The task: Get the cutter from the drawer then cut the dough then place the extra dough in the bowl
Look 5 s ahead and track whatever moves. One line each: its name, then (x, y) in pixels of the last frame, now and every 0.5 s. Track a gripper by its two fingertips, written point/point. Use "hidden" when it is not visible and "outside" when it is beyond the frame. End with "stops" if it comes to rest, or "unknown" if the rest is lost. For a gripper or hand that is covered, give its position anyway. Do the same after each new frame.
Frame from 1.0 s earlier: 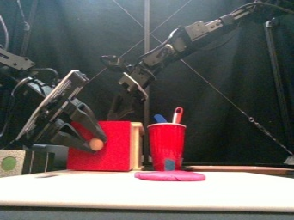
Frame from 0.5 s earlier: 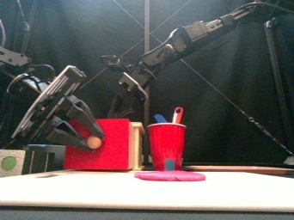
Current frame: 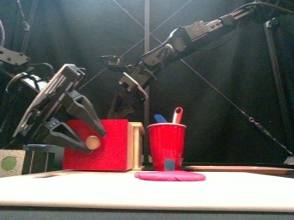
robot's left gripper: (84, 146)/(103, 123) (85, 142)/(105, 116) (82, 146)/(102, 119) (80, 146)/(102, 119) (60, 142)/(82, 114) (69, 100)/(69, 67) (77, 85)/(68, 62) (69, 79)/(61, 62) (70, 79)/(61, 63) (67, 82)/(58, 67) (64, 86)/(55, 71)
robot's right gripper: (112, 122)/(113, 122) (112, 122)/(113, 122) (112, 122)/(112, 122) (112, 122)/(112, 122) (112, 122)/(112, 122) (109, 116)/(109, 116) (103, 101)/(104, 101) (101, 93)/(107, 100) (100, 105)/(106, 111) (100, 119)/(107, 123) (102, 132)/(108, 134)

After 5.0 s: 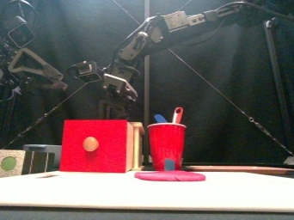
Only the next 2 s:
round metal dough cutter: hidden hidden (101, 117) (123, 94) (164, 81)
robot's left gripper: (64, 86)/(55, 71) (63, 89)/(54, 74) (62, 93)/(53, 78) (62, 96)/(54, 81) (64, 96)/(57, 82)
robot's right gripper: (102, 132)/(108, 134) (98, 122)/(101, 124) (99, 101)/(103, 103) (117, 68)/(119, 72) (173, 66)/(173, 71)

